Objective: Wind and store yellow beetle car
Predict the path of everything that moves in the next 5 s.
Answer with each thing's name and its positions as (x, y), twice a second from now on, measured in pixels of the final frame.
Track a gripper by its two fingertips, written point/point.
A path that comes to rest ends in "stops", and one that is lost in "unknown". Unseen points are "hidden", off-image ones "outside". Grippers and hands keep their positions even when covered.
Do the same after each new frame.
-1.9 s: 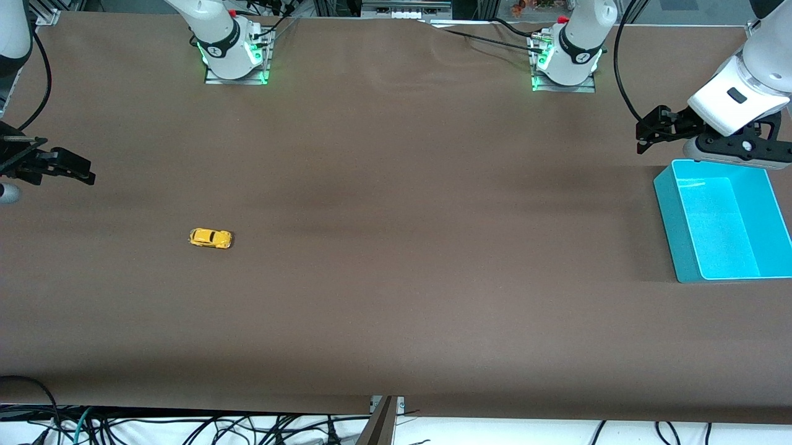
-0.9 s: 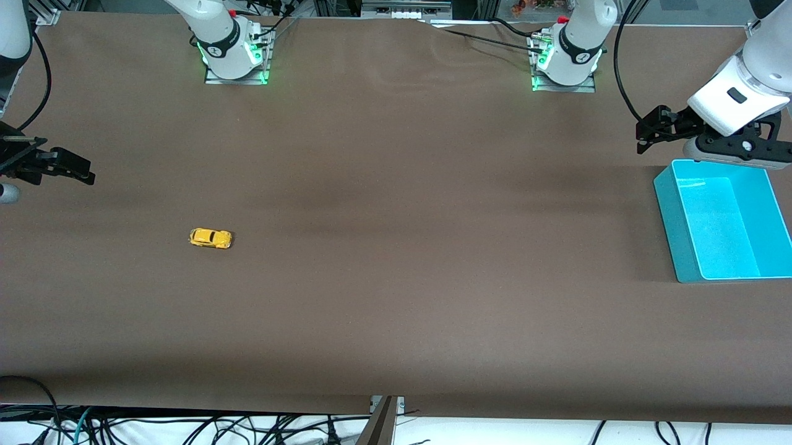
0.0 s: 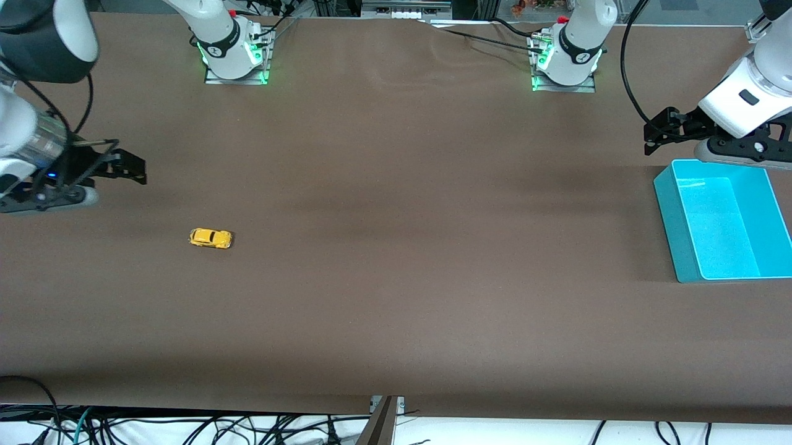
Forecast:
yellow beetle toy car: (212, 239) (212, 239) (212, 239) (212, 239) (212, 239) (212, 238) (212, 236) (200, 236) (187, 235) (174, 235) (296, 237)
robot's right gripper: (94, 186)/(141, 180) (145, 198)/(187, 182) (172, 231)/(194, 198) (193, 250)/(202, 216) (202, 248)/(208, 217) (204, 245)/(209, 219) (206, 240)/(208, 227) (167, 239)/(169, 226) (140, 237)/(143, 224) (144, 249)/(149, 220) (140, 255)/(145, 224)

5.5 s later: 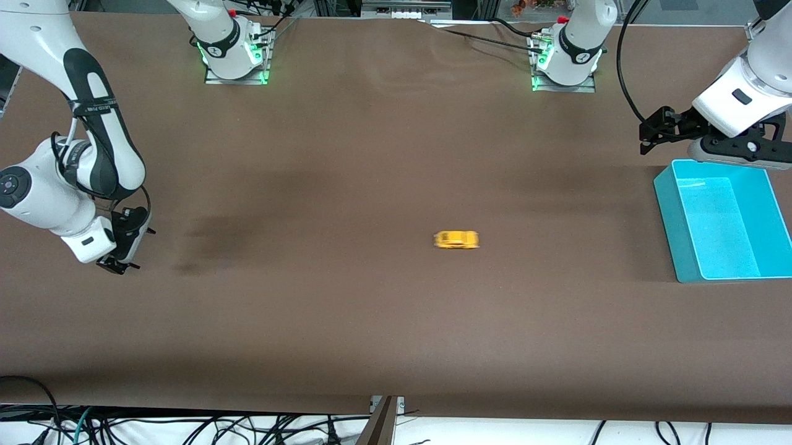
yellow beetle toy car: (457, 240) (535, 240) (613, 240) (645, 240) (645, 240) (645, 240) (645, 240) (648, 245) (648, 233) (713, 210) (724, 222)
robot's left gripper: (644, 150)/(696, 156) (634, 154)/(683, 160) (624, 159)/(669, 168) (633, 183)/(666, 209) (637, 201)/(651, 233) (643, 217)/(652, 248) (641, 220)/(649, 249) (648, 236)/(652, 248) (649, 227)/(651, 241) (715, 197)/(717, 212) (725, 214)/(728, 227)
robot's right gripper: (137, 265)/(151, 233) (140, 264)/(166, 237) (156, 245)/(192, 233) (138, 221)/(178, 213) (73, 204)/(122, 199) (43, 176)/(95, 174) stops

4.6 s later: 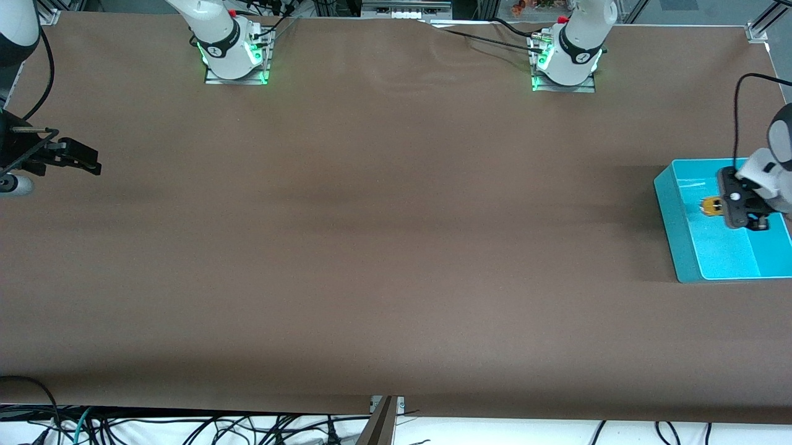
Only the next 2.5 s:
yellow beetle toy car: (724, 206) (721, 223) (708, 229) (705, 229) stops
robot's left gripper: (727, 198)/(730, 212) (720, 215)/(722, 228) (715, 213)/(722, 241) (744, 186)/(756, 224) (657, 182)/(685, 212) (617, 177)/(660, 193)

